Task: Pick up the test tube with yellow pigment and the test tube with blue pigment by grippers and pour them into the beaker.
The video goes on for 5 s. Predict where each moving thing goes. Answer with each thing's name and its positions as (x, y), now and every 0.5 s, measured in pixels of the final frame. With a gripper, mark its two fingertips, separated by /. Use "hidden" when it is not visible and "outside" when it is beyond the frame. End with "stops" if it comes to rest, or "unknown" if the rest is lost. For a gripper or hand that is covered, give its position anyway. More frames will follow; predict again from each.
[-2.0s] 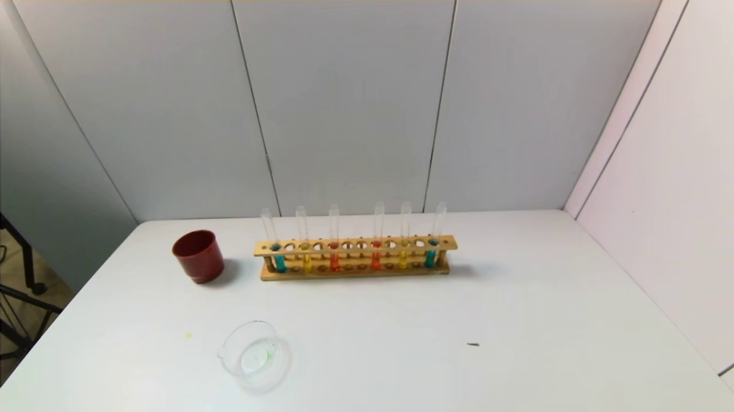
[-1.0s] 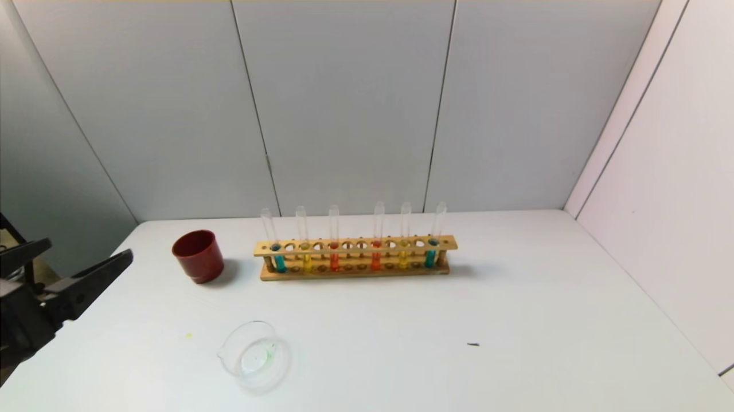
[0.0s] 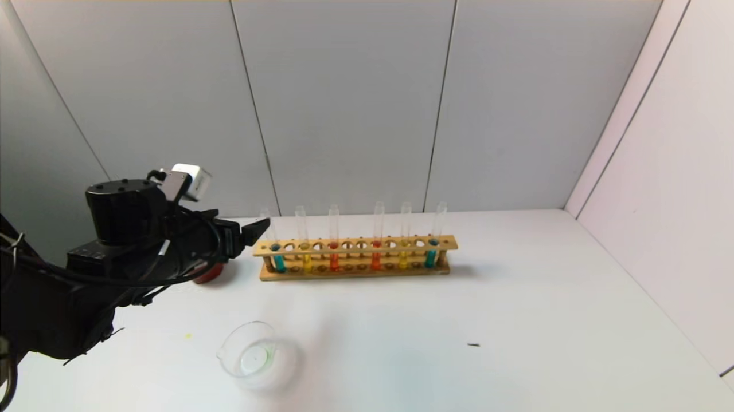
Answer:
test tube with blue pigment: (273, 240) (273, 240) (273, 240) (273, 240) (272, 239) (270, 233) (265, 214) (254, 192) (226, 201) (189, 248) (167, 302)
robot's left gripper: (221, 217)/(267, 225) (235, 225)/(278, 232) (248, 222)/(290, 229) (260, 225)/(285, 229) (270, 224)/(276, 225) (269, 215)/(276, 216) (264, 196)/(271, 197) (253, 168)/(260, 169) (227, 180)/(235, 182) (196, 220)/(205, 225) (184, 277)/(191, 283)

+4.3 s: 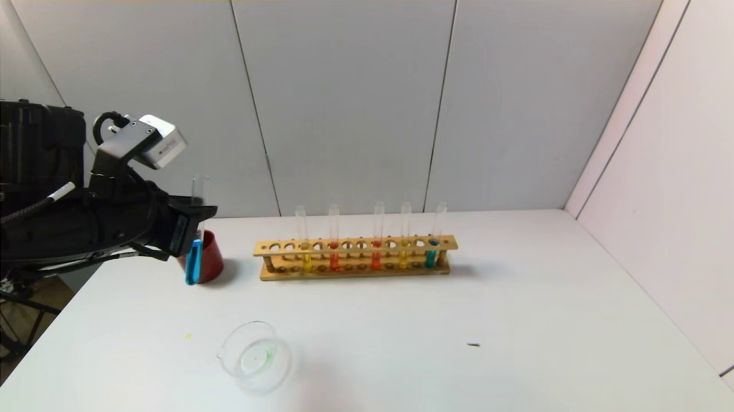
test tube with blue pigment: (196, 230) (175, 284) (164, 330) (168, 346) (169, 358) (163, 369) (163, 369) (161, 367) (163, 364) (164, 358) (164, 350)
robot's left gripper: (203, 207)/(211, 211) (192, 256)/(199, 262) (182, 308)/(189, 316) (204, 319)/(209, 327) (199, 337)/(203, 345) (197, 348)/(200, 358) (197, 348)/(199, 358) (194, 352)/(195, 361) (198, 348)/(199, 358) (199, 345)/(200, 355) (198, 341)/(198, 352)

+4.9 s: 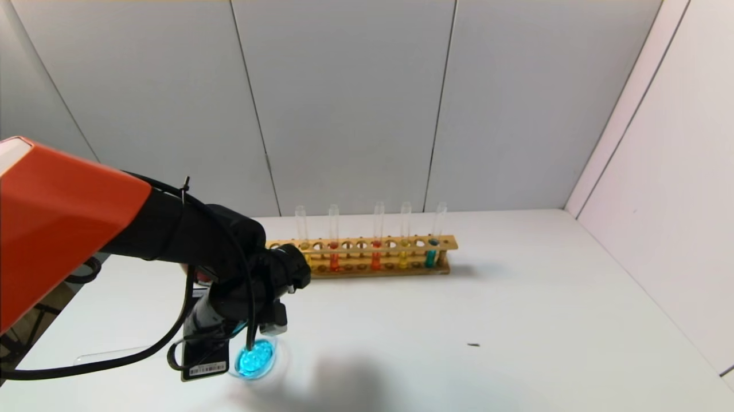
test tube with blue pigment: (163, 350) (174, 348) (176, 348) (177, 349) (172, 345) (150, 313) (161, 257) (174, 213) (182, 197) (188, 203) (190, 218)
robot's left gripper: (196, 342)/(196, 352) (205, 343)/(204, 353) (207, 342)/(206, 353) (207, 342)/(207, 352) (206, 338)/(206, 349) (186, 299)/(191, 308) (180, 229)/(188, 233) (181, 185)/(189, 187) (184, 173)/(192, 173) (185, 184)/(193, 183) (185, 196)/(193, 194)

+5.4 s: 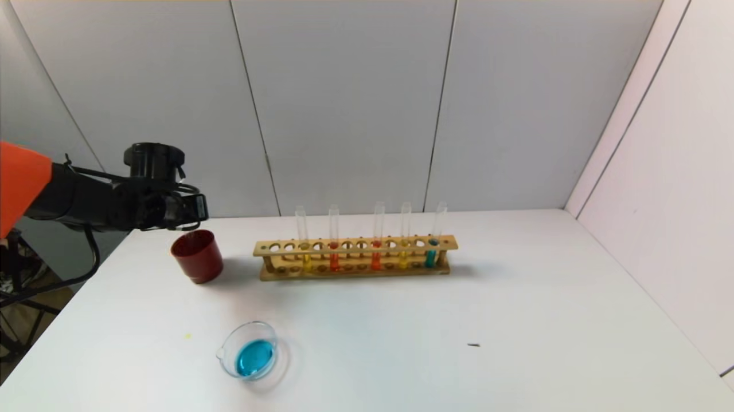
test tube with blue pigment: (192, 232) (189, 246) (187, 249) (187, 250) (187, 250) (187, 250) hidden (187, 250) (187, 250) hidden hidden
dark red cup: (198, 256) (191, 268) (189, 270) (189, 270) (189, 270) (189, 270) (189, 270) hidden (189, 270) stops
robot's left gripper: (186, 216)/(194, 214) (186, 233)/(193, 231) (171, 226)/(200, 221) (153, 199)/(205, 193) (152, 171)/(210, 169) (181, 178)/(242, 180) (225, 207)/(284, 210) (258, 225)/(312, 229) (269, 225)/(318, 227) (276, 220)/(323, 222) (285, 220)/(316, 222)

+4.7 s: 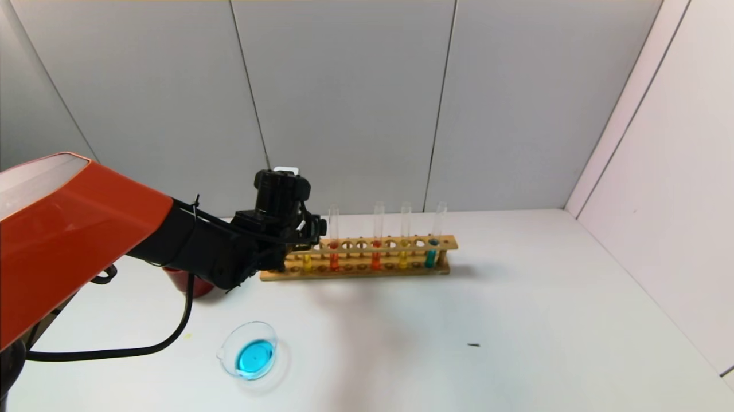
test tube with yellow pigment: (304, 239) (304, 235) (304, 230) (304, 224) (301, 204) (285, 177) (233, 179) (205, 216) (195, 258) (187, 301) (179, 339)
robot's left gripper: (279, 220)/(322, 222) (295, 220)/(308, 221) (301, 222)/(308, 222) (305, 205)/(312, 205) (302, 184)/(310, 184) (291, 150)/(300, 151) (236, 150)/(246, 154) (212, 192)/(221, 198) (209, 255)/(216, 263) (217, 285)/(222, 294) (202, 326)/(205, 336)

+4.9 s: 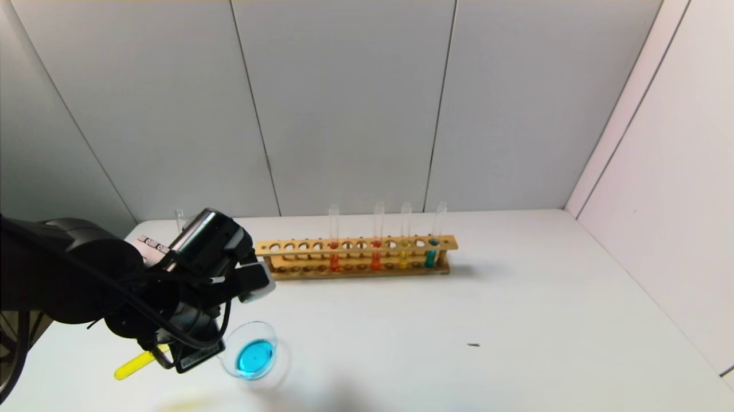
test tube with yellow pigment: (180, 338) (174, 345) (167, 353) (167, 349) (167, 345) (167, 342) (165, 340) (165, 340) (167, 340) (170, 332) (174, 293)
robot's left gripper: (207, 320)/(210, 330) (196, 339)/(198, 349) (200, 341)/(200, 352) (200, 340)/(199, 351) (194, 337)/(193, 348) (199, 336)/(197, 347) (199, 335)/(197, 346) (196, 340)/(192, 351) (198, 341)/(195, 352) (204, 335)/(201, 346) (206, 286)/(211, 295)

